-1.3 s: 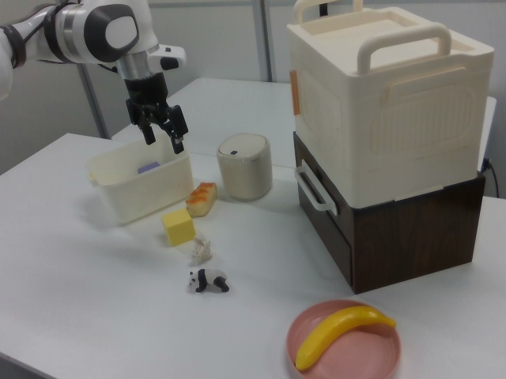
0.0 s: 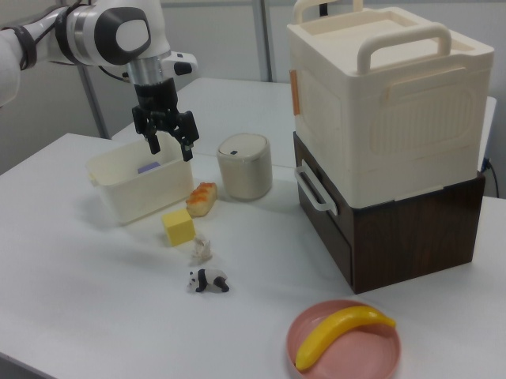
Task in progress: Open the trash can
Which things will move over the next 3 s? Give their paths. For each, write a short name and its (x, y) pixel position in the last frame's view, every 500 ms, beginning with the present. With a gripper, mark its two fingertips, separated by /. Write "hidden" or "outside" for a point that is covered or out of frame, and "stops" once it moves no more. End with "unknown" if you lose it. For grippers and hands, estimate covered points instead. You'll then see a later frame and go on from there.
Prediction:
small white trash can: (245, 167) (245, 167) (245, 167) (245, 167) (245, 166) (246, 160) (246, 156)
black robot gripper: (155, 152)/(187, 160) (174, 146)/(200, 151) (196, 139)/(212, 142) (222, 133)/(226, 134) (239, 145)/(242, 145) (240, 131)/(243, 132) (240, 124)/(244, 125)

